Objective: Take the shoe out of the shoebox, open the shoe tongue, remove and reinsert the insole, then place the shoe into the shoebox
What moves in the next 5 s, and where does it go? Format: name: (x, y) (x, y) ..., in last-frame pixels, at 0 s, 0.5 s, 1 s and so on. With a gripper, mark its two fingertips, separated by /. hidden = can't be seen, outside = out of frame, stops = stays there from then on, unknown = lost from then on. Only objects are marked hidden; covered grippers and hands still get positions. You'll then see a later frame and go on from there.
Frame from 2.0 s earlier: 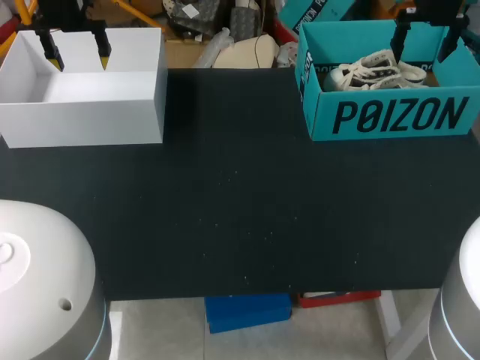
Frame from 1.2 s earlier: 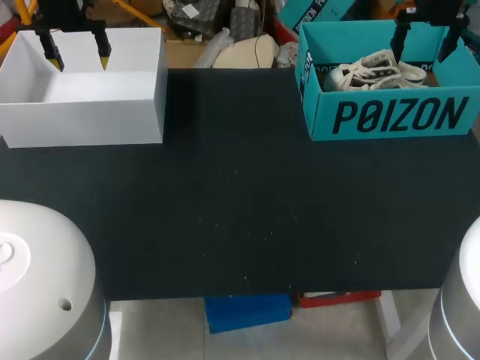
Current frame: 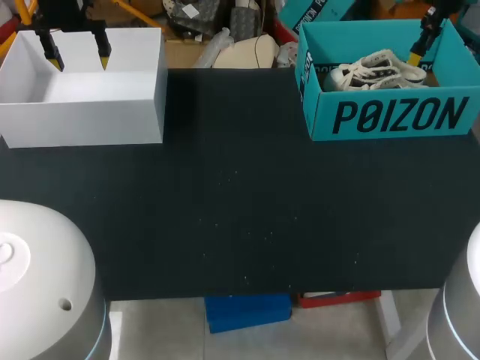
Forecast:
black and white canvas sneaker: (375, 92) (375, 92) (375, 92) (375, 92) (375, 92) (375, 92) (378, 90) (390, 79) (365, 79) (313, 90) (260, 101)
white insole with blue underside: hidden hidden hidden hidden hidden hidden hidden (402, 78) (370, 85) (318, 96) (265, 106)
robot's right gripper: (410, 62)/(422, 47) (419, 58)/(423, 39) (414, 60)/(412, 50) (403, 72)/(398, 63) (391, 79)/(388, 73) (390, 89)/(389, 86) (390, 92)/(389, 92) (402, 70)/(402, 70) (414, 35)/(414, 34) (347, 21)/(347, 20) (267, 90)/(267, 90)

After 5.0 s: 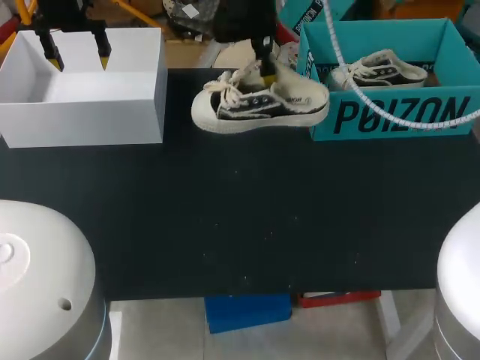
black and white canvas sneaker: (260, 101) (242, 175) (246, 194) stops
white insole with blue underside: (265, 106) (246, 179) (249, 198) stops
robot's right gripper: (267, 90)/(267, 90) (252, 162)/(252, 162) (256, 181)/(256, 180) (247, 167)/(249, 152) (274, 155)/(263, 126) (295, 155)/(282, 123) (298, 157)/(285, 124) (298, 158)/(285, 125) (308, 167)/(299, 134) (306, 186)/(299, 154) (299, 197)/(294, 166)

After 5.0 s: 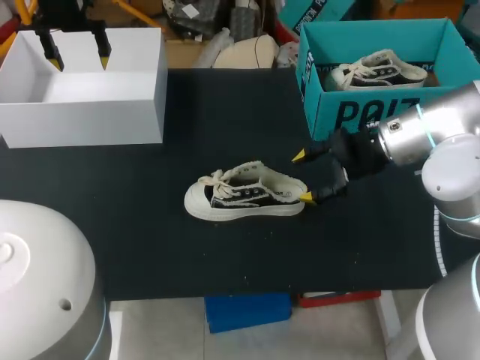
robot's left gripper: (62, 63)/(101, 62) (62, 63)/(101, 62) (62, 63)/(101, 62) (62, 63)/(101, 62) (62, 63)/(101, 62) (89, 64)/(129, 64) (146, 95)/(188, 98) (187, 124)/(228, 130) (189, 122)/(230, 128) (197, 134)/(238, 141) (225, 145)/(263, 155)
robot's right gripper: (299, 197)/(294, 166) (293, 205)/(288, 175) (288, 209)/(284, 180) (287, 213)/(282, 184) (285, 210)/(280, 185) stops

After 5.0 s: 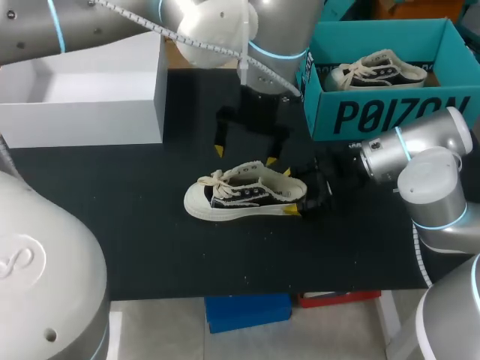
robot's left gripper: (225, 145)/(263, 155) (242, 157)/(277, 170) (232, 165)/(263, 183) (229, 171)/(248, 184) (243, 173)/(243, 173) (231, 165)/(231, 166) (203, 170)/(206, 171) (170, 167)/(198, 178) (156, 177)/(192, 188) (165, 177)/(200, 189) (209, 154)/(233, 166)

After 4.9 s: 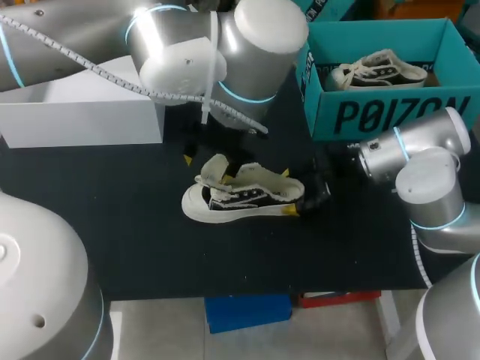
robot's left gripper: (197, 157)/(227, 170) (238, 153)/(241, 155) (242, 155)/(242, 155) (243, 149)/(243, 149) (258, 158)/(258, 158) (265, 169)/(265, 169) (264, 169)/(264, 169) (265, 182)/(265, 182) (269, 195)/(269, 195) (270, 204)/(270, 204) (269, 204)/(269, 207)

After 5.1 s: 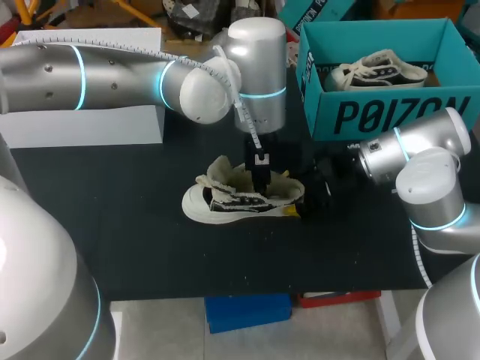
white insole with blue underside: (246, 200) (246, 200) (246, 200) (246, 198) (246, 197) (246, 196) (247, 193) (249, 188) (250, 189) (251, 192) (251, 193)
robot's left gripper: (267, 201)/(268, 208) (260, 200)/(262, 208) (255, 197)/(258, 207) (253, 187)/(256, 198) (251, 183)/(254, 194) (256, 190)/(256, 192) (256, 188)/(256, 188) (253, 177)/(253, 177) (257, 178)/(257, 178) (258, 175)/(260, 191) (255, 171)/(258, 197)

